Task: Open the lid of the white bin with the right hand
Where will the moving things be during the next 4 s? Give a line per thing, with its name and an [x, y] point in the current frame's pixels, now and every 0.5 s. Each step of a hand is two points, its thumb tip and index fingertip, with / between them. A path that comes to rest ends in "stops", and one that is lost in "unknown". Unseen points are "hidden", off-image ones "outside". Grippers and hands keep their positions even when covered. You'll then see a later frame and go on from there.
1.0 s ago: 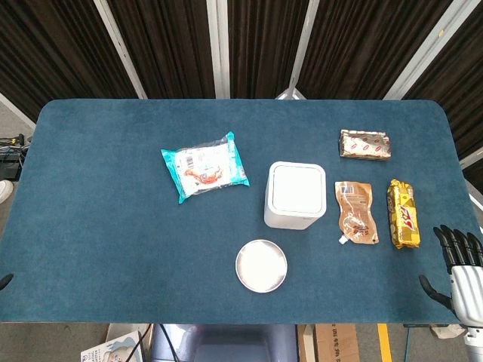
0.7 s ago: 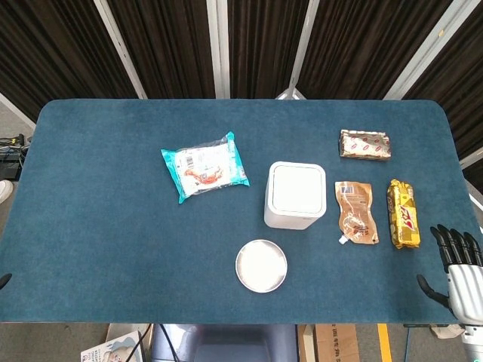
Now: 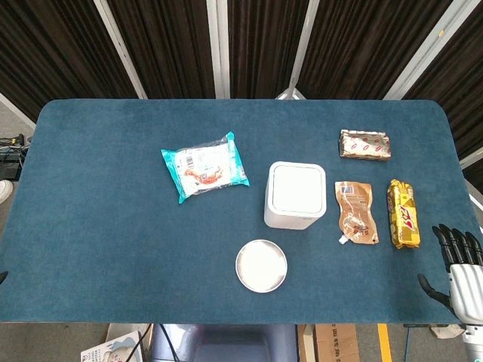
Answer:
right robot hand: [420, 275]/[433, 227] [405, 269]/[414, 221] [372, 256]/[350, 215] [341, 239]/[320, 204] [321, 230]/[302, 202] [318, 229]/[300, 204] [336, 220]/[325, 181] [382, 241]/[381, 198] [405, 263]/[409, 222]

